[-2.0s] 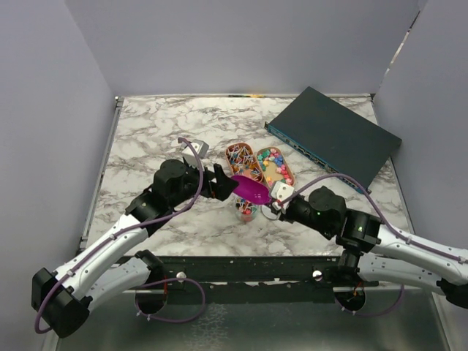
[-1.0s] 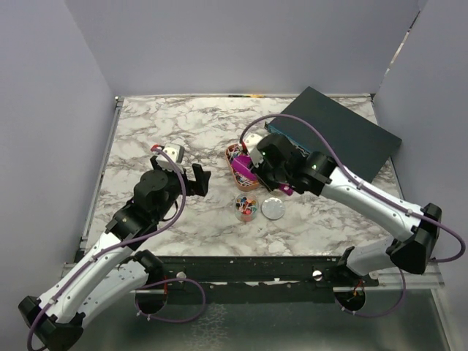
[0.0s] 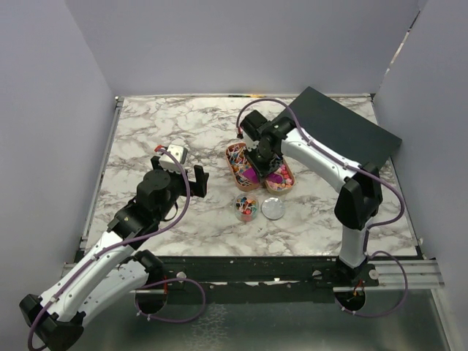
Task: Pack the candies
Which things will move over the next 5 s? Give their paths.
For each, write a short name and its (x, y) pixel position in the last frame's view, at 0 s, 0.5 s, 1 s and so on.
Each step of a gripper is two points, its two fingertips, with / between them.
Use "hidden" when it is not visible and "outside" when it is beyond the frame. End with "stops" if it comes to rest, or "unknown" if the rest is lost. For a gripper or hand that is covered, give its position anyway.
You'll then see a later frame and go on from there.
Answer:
magenta plastic scoop: (263, 176) (259, 176) (255, 177) (252, 177) (249, 175) (248, 175) (252, 176) (260, 177) (268, 184) (273, 191) (276, 198)
small dark lollipop: hidden hidden hidden hidden hidden (229, 128) (224, 111) (219, 113) (221, 115) (218, 107) (222, 108)
robot's right gripper: (260, 181)/(265, 179) (260, 184)/(264, 181) (257, 182)/(261, 179) (252, 181)/(256, 179) (248, 178)/(252, 176) (248, 179)/(252, 177) (253, 180)/(257, 178) (262, 184)/(266, 182) (271, 194)/(275, 191) (277, 199)/(279, 194) (288, 210)/(290, 204)

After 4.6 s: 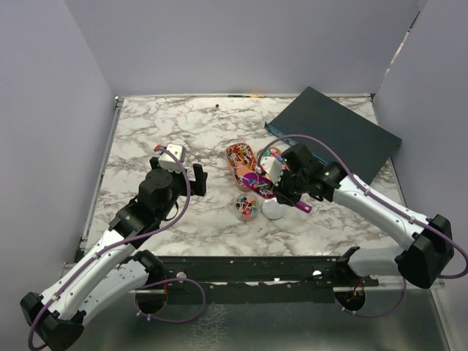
magenta plastic scoop: (273, 192) (276, 199) (278, 206) (278, 208) (276, 207) (278, 207) (280, 207) (276, 202) (267, 200) (265, 200) (269, 197)
small dark lollipop: (217, 106) (223, 108) (229, 110) (225, 110) (214, 110) (219, 114) (224, 118) (230, 115) (230, 108) (221, 105) (214, 108)
robot's right gripper: (278, 200)/(280, 195) (289, 211)/(291, 205) (288, 212)/(289, 207) (287, 213)/(287, 207) (288, 211)/(289, 205) (290, 209)/(291, 204) (291, 212)/(292, 206) (289, 205)/(289, 200) (288, 202)/(288, 196) (287, 198)/(287, 192) (286, 196)/(287, 190)

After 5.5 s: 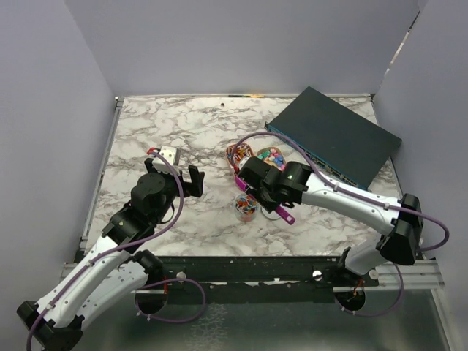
magenta plastic scoop: (262, 197) (254, 206) (249, 199) (250, 199) (253, 206) (259, 195) (292, 184) (306, 196) stops
robot's right gripper: (267, 204)/(271, 200) (252, 214)/(256, 211) (255, 214)/(259, 211) (254, 209)/(259, 206) (257, 217)/(261, 214) (257, 203)/(261, 200) (293, 194)/(298, 194) (304, 203)/(309, 204) (302, 199)/(310, 202) (299, 181)/(317, 185) (277, 192)/(302, 192)

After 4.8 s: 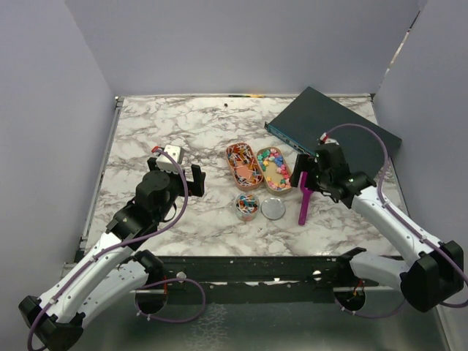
round silver lid: (273, 209) (273, 209) (273, 209) (273, 209) (273, 209) (273, 209) (273, 209) (274, 208) (273, 202) (257, 197) (249, 205)
robot's right gripper: (290, 180)/(315, 184) (270, 201)/(295, 200) (266, 204)/(290, 204) (261, 205)/(285, 204) (260, 206)/(284, 204) (261, 207)/(285, 205) (262, 207)/(283, 205) (264, 205)/(285, 204) (263, 196)/(284, 193) (247, 191)/(268, 186) (239, 204)/(258, 197)

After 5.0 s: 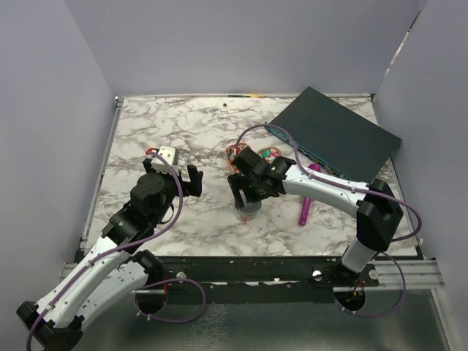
robot's right gripper: (239, 205)/(258, 197) (239, 207)/(258, 199) (236, 205)/(256, 197) (236, 206)/(255, 197) (233, 208)/(256, 198) (233, 206)/(256, 196) (234, 200)/(253, 194) (236, 204)/(253, 198) (235, 203)/(249, 198) (233, 199)/(248, 194) (237, 205)/(250, 201)

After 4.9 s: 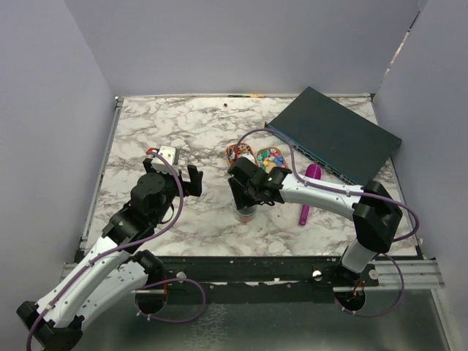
robot's left gripper: (174, 166)/(202, 171) (174, 166)/(202, 171) (174, 166)/(202, 171) (174, 167)/(202, 172) (180, 169)/(207, 175) (180, 169)/(207, 175) (180, 169)/(207, 175) (180, 169)/(207, 175) (181, 169)/(208, 175) (181, 169)/(208, 175) (188, 171)/(214, 179)
robot's right gripper: (237, 205)/(250, 201) (236, 202)/(249, 198) (237, 209)/(248, 205) (235, 203)/(249, 198) (238, 197)/(246, 194) (239, 207)/(240, 207) (240, 204)/(241, 204) (251, 206)/(251, 205) (249, 200)/(249, 200) (248, 196)/(248, 196) (251, 192)/(253, 191)

